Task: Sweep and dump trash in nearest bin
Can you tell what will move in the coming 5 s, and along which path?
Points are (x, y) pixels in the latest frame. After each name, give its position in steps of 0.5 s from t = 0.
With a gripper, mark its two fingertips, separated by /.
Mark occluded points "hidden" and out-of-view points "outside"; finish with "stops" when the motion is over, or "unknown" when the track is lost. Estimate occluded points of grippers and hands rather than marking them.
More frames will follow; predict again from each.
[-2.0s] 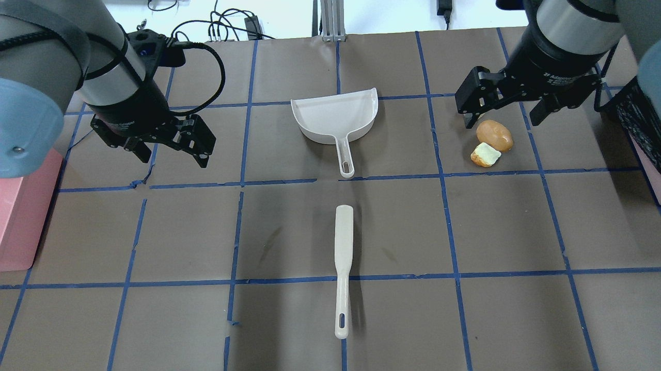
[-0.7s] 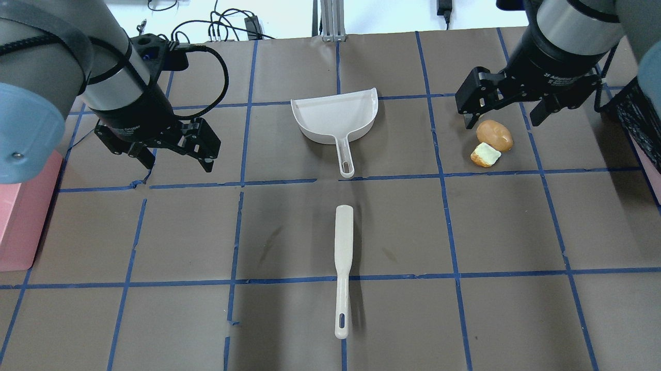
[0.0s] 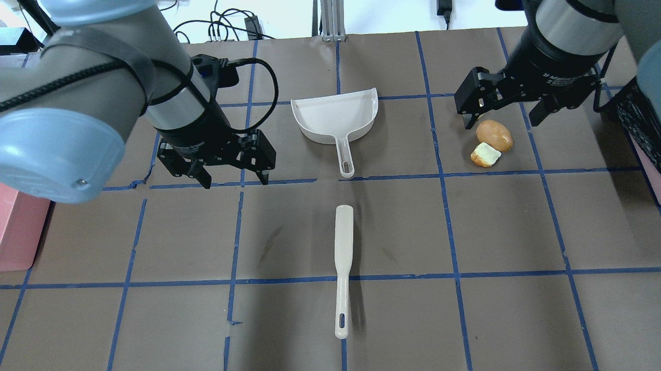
robot's left gripper: (214, 185)/(266, 182) (268, 220)/(315, 218) (296, 249)/(343, 248) (305, 270)/(351, 271) (315, 274)/(359, 275) (315, 283)/(359, 285) (324, 292)/(367, 296) (327, 300)/(370, 304) (324, 299)/(367, 303) (326, 299)/(363, 303) (338, 301)/(351, 302)

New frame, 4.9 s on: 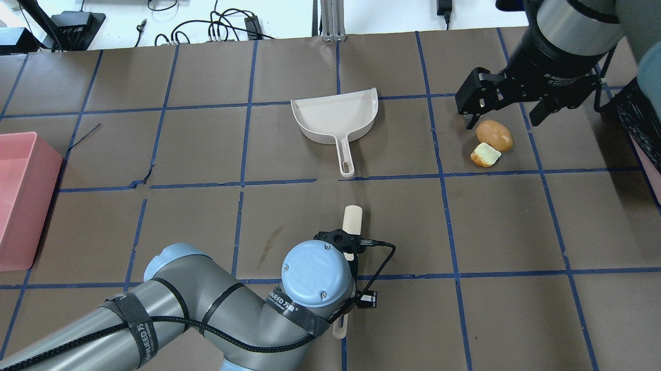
white hand brush: (347, 270) (349, 264) (345, 260) (342, 254) (327, 220) (282, 184) (246, 165) (227, 154) (225, 147) stops
robot's left gripper: (337, 301)/(351, 302) (340, 295)/(352, 297) (336, 291)/(349, 292) (331, 288)/(345, 290) (316, 256)/(330, 258) (274, 220)/(288, 221) (233, 197)/(246, 197) (217, 182)/(229, 182) stops
robot's right gripper: (468, 124)/(528, 122) (468, 124)/(528, 122) (468, 125)/(528, 122) (464, 127)/(523, 124) (442, 129)/(495, 127) (400, 137)/(447, 135) (363, 135)/(405, 132) (332, 156)/(371, 150) (328, 163)/(364, 158) (327, 159)/(361, 155) (337, 159)/(352, 157)

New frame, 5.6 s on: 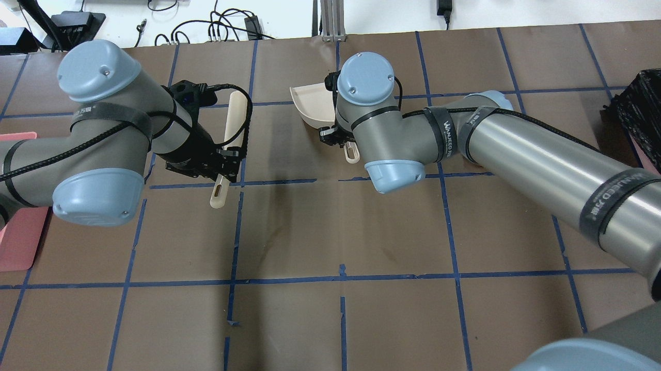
white hand brush: (229, 146) (269, 136) (308, 126) (367, 128) (408, 136) (435, 132) (453, 134) (465, 135) (484, 137) (506, 139) (522, 139)
white dustpan: (337, 110) (421, 99) (505, 87) (557, 95) (576, 111) (566, 116) (558, 119) (552, 120) (547, 121) (543, 121) (540, 122)
robot's left gripper: (222, 179)/(234, 178) (227, 180)/(238, 179) (285, 158)/(297, 158) (364, 157)/(377, 157) (403, 165)/(415, 165) (428, 157)/(439, 157) (440, 163)/(452, 163) (450, 158)/(461, 158) (468, 172)/(479, 173) (494, 171)/(506, 172) (515, 163)/(527, 164)
robot's right gripper: (343, 144)/(356, 142) (431, 113)/(446, 111) (555, 102)/(565, 94) (635, 98)/(635, 87) (655, 98)/(650, 87) (637, 102)/(631, 91) (627, 105)/(622, 95) (617, 106)/(612, 96) (613, 106)/(608, 96) (605, 110)/(601, 101) (603, 110)/(598, 101)

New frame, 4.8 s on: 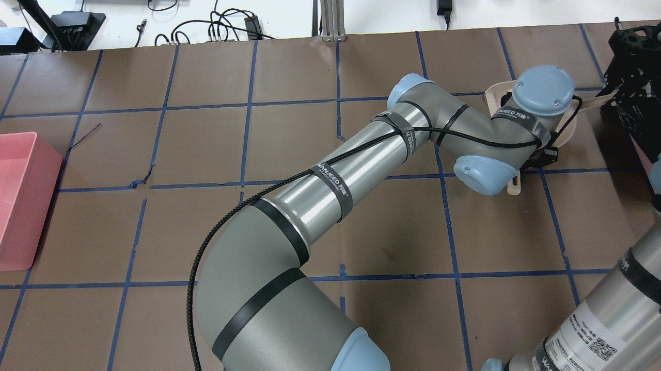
white hand brush: (518, 139) (526, 138) (499, 151) (466, 168) (466, 175) (485, 177) (509, 176) (521, 165) (529, 158) (487, 139) (403, 136)
white dustpan: (540, 122) (540, 122) (538, 127) (535, 134) (534, 137) (534, 137) (534, 137) (534, 137) (534, 137) (536, 132) (548, 110)
round brown bun: hidden hidden (544, 143) (541, 152) (539, 157) (539, 157) hidden hidden hidden hidden (552, 132)
golden crusty bread chunk: hidden hidden hidden (519, 135) hidden hidden (517, 133) hidden hidden hidden (529, 107)
robot's left gripper: (506, 168)/(518, 168) (521, 162)/(535, 163) (492, 184)/(505, 185) (459, 200)/(472, 200) (461, 202)/(473, 201) (488, 206)/(500, 205) (512, 206)/(524, 204) (526, 194)/(538, 191) (536, 184)/(549, 180) (499, 175)/(512, 174) (388, 175)/(401, 174)
robot's right gripper: (603, 110)/(599, 101) (603, 110)/(598, 101) (607, 111)/(601, 101) (604, 119)/(599, 109) (602, 124)/(596, 114) (601, 124)/(595, 114) (601, 124)/(595, 114) (600, 124)/(595, 114) (600, 124)/(595, 114) (602, 122)/(596, 113) (611, 114)/(607, 104)

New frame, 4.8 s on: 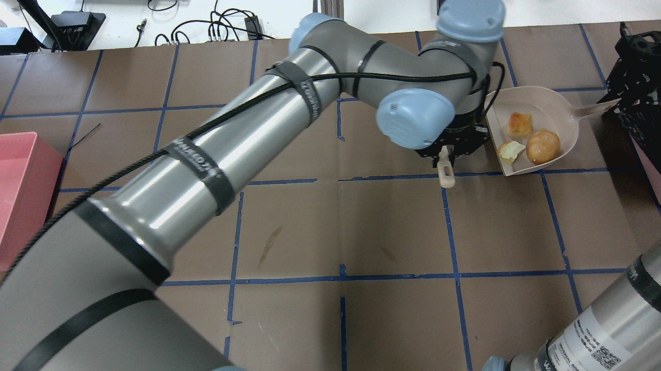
white hand brush: (439, 122) (353, 155) (331, 208) (332, 238) (338, 256) (340, 267) (342, 273) (343, 276) stops
white dustpan: (538, 127) (562, 87) (634, 71) hidden hidden hidden hidden hidden hidden (659, 122) (618, 95)
round brown bun: (543, 146) (565, 111) hidden hidden hidden hidden hidden hidden hidden hidden hidden
pale bread chunk: (511, 151) (530, 106) (628, 86) hidden hidden hidden hidden hidden hidden hidden hidden
golden crusty bread chunk: (519, 125) (543, 83) hidden hidden hidden hidden hidden hidden hidden hidden hidden
robot's left gripper: (432, 165)/(445, 165) (345, 198)/(358, 197) (320, 249)/(334, 248) (326, 270)/(339, 269) (335, 289)/(348, 289) (335, 298)/(347, 297) (337, 306)/(350, 306) (338, 307)/(350, 306) (337, 307)/(350, 307) (337, 308)/(349, 308) (328, 308)/(361, 307)
robot's right gripper: (605, 118)/(600, 108) (625, 105)/(622, 94) outside outside outside outside outside outside outside outside outside

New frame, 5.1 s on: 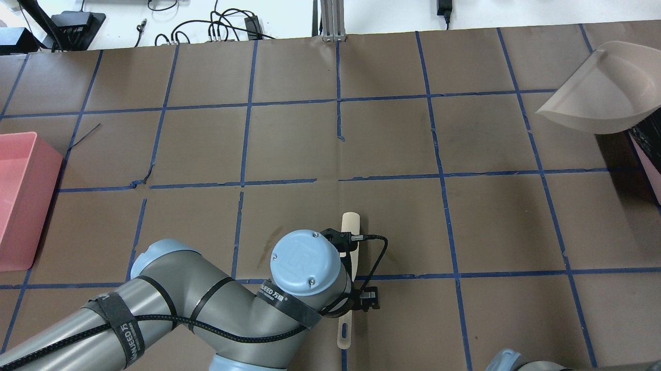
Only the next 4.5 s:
white dustpan: (611, 91) (551, 87) (479, 93) (404, 105) (354, 114) (342, 122) (341, 125) stops
robot's left gripper: (326, 307)/(363, 306) (325, 281)/(370, 281) (295, 228)/(341, 232) (228, 174)/(275, 179) (147, 137)/(199, 140) (115, 135)/(168, 137) (123, 137)/(175, 139) (134, 138)/(185, 138) stops
robot's right gripper: outside (616, 106)/(629, 98) (518, 117)/(532, 112) (429, 131)/(443, 127) (359, 146)/(373, 143) (345, 152)/(358, 151) (344, 155)/(357, 154) (344, 157)/(357, 156) (335, 154)/(369, 152) (351, 115)/(395, 115)

